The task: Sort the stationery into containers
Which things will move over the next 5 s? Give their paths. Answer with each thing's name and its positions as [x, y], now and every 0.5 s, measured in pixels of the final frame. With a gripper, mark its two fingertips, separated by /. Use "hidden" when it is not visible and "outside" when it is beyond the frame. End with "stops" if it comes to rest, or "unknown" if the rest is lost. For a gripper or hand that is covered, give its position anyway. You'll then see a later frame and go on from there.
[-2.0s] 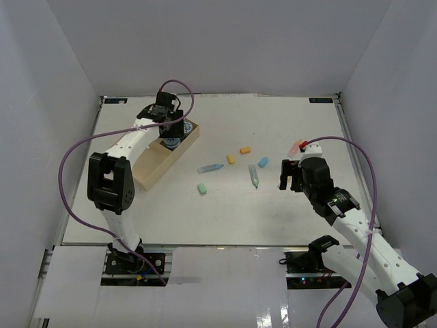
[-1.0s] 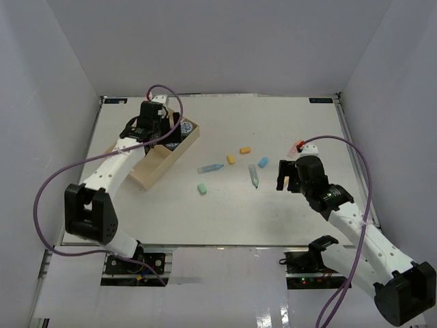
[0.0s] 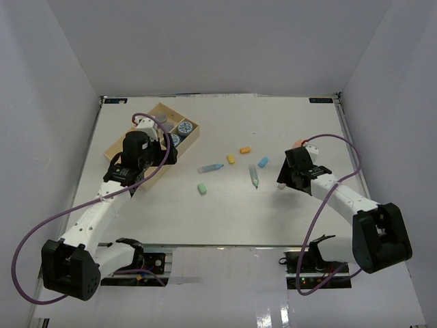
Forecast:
yellow highlighter: [286, 180] [286, 180] [286, 180] hidden hidden hidden [252, 162] [226, 156] [222, 155] [221, 152] [220, 151]
robot's left gripper: [155, 151]/[176, 151] [155, 151]/[176, 151] [155, 151]/[177, 151] [155, 152]/[176, 151] [155, 152]/[176, 152] [158, 153]/[179, 152] [183, 156]/[198, 155] [212, 161]/[225, 164] [218, 153]/[231, 155] [222, 152]/[232, 153] [226, 153]/[230, 153]
robot's right gripper: [283, 179]/[298, 185] [282, 178]/[294, 183] [278, 179]/[290, 184] [278, 182]/[288, 186] [279, 183]/[287, 186] [279, 184]/[284, 186] [248, 174]/[254, 173] [224, 168]/[229, 164] [219, 167]/[225, 164] stops

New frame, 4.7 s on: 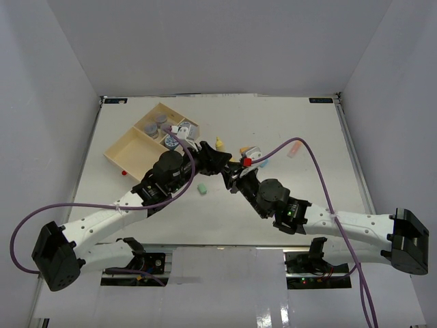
yellow highlighter: [221, 150] [219, 151] [213, 149] [202, 148] [193, 158] [191, 160] [190, 160] [191, 159] [196, 154] [201, 144] [198, 147]
yellow cap: [231, 159] [231, 159] [231, 159] [231, 159] [231, 159] [231, 159] [231, 159] [231, 159] hidden [223, 117] [203, 124]
robot's left gripper: [223, 153]/[232, 155] [227, 153]/[230, 154] [224, 154]/[227, 155] [197, 141]/[200, 142] [195, 162]/[198, 164] [194, 162]/[197, 164] [194, 162]/[197, 164] [195, 162]/[197, 165] [202, 156]/[204, 158] [207, 148]/[210, 151] [205, 150]/[207, 153]
robot's right gripper: [219, 165]/[225, 162] [219, 165]/[225, 162] [219, 182]/[239, 171] [240, 173]/[261, 165] [226, 153]/[244, 146] [222, 153]/[234, 149] [226, 158]/[235, 155] [228, 158]/[233, 156] [235, 135]/[240, 133] [218, 118]/[225, 116] [199, 124]/[205, 122]

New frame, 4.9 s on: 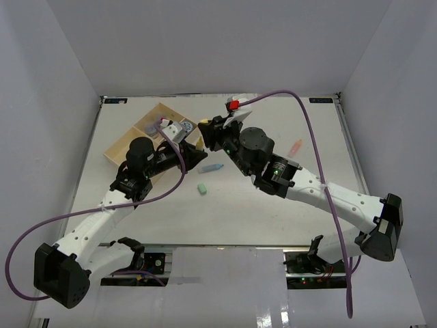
yellow highlighter: [198, 147] [197, 148] hidden hidden hidden [198, 155] hidden hidden hidden hidden [198, 161]
yellow cap: [203, 124] [199, 128] [198, 134] [199, 138] [199, 142] [200, 142] [201, 144] [202, 147] [201, 148] hidden [199, 148]
robot's left gripper: [205, 151]/[208, 153] [204, 149]/[206, 151] [205, 152]/[207, 154] [205, 153]/[207, 155] [204, 156]/[206, 158] [205, 158]/[207, 160] [207, 160]/[209, 162] [206, 162]/[209, 164] [206, 165]/[208, 167] [206, 164]/[208, 167] [203, 165]/[205, 167]
robot's right gripper: [200, 123]/[206, 121] [195, 126]/[202, 124] [195, 134]/[201, 132] [196, 137]/[202, 134] [196, 141]/[202, 139] [196, 145]/[202, 143] [198, 147]/[204, 146] [198, 150]/[204, 149] [197, 150]/[204, 148] [190, 149]/[210, 140] [212, 127]/[238, 120]

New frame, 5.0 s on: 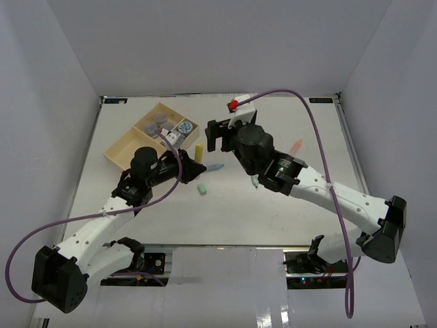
yellow highlighter: [198, 161] hidden [141, 154] [144, 156] [143, 154] [143, 154] [143, 154] [143, 154] [143, 154] [143, 154] hidden
yellow cap: [199, 148] hidden hidden hidden [137, 148] hidden hidden hidden hidden hidden hidden
robot's left gripper: [203, 165]/[206, 167] [157, 156]/[160, 155] [139, 154]/[141, 152] [137, 159]/[146, 150] [129, 144]/[144, 133] [143, 150]/[159, 145] [143, 148]/[159, 143] [144, 148]/[160, 143] [144, 147]/[160, 143] [144, 147]/[160, 143] [173, 149]/[186, 148]
robot's right gripper: [207, 128]/[233, 121] [260, 146]/[284, 143] [264, 156]/[288, 152] [263, 161]/[286, 157] [270, 166]/[293, 166] [287, 145]/[305, 151] [287, 150]/[301, 156] [287, 154]/[298, 158] [288, 154]/[296, 157] [290, 155]/[295, 157] [257, 154]/[263, 154]

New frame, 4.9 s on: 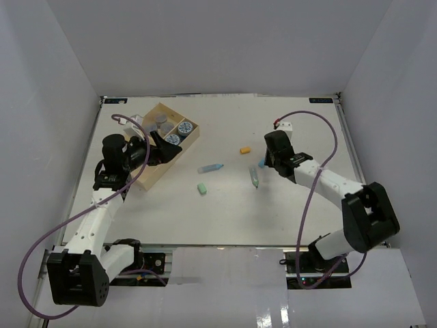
orange highlighter: hidden [219, 151] [218, 150] [219, 148] [219, 148] [220, 147] [220, 148] [209, 145] [194, 148] [187, 150] [186, 150]
robot's left gripper: [167, 149]/[181, 147] [193, 146]/[206, 150] [211, 147]/[225, 149] [221, 146]/[228, 147] [223, 145]/[228, 145] [225, 145]/[229, 146] [226, 147]/[228, 148] [215, 145]/[217, 146] [192, 140]/[194, 140] [192, 153]/[195, 154] [192, 153]/[195, 154]
robot's right gripper: [270, 157]/[275, 158] [226, 161]/[231, 159] [217, 163]/[222, 160] [217, 161]/[223, 158] [218, 161]/[224, 158] [219, 160]/[224, 158] [218, 162]/[225, 159] [225, 173]/[247, 164] [242, 147]/[263, 144] [238, 148]/[256, 144] [239, 152]/[252, 149]

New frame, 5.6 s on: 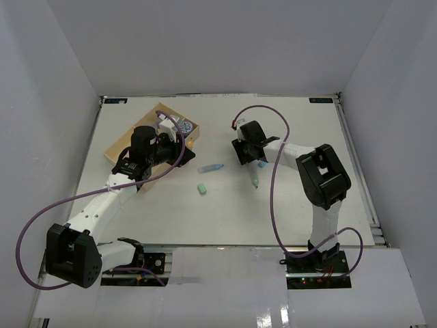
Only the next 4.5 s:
robot's right gripper: [240, 159]/[248, 155] [230, 195]/[235, 186] [234, 205]/[240, 190] [231, 193]/[243, 180] [239, 202]/[253, 192] [239, 203]/[253, 193] [239, 197]/[254, 188] [240, 193]/[255, 185] [242, 190]/[258, 183] [229, 181]/[244, 180]

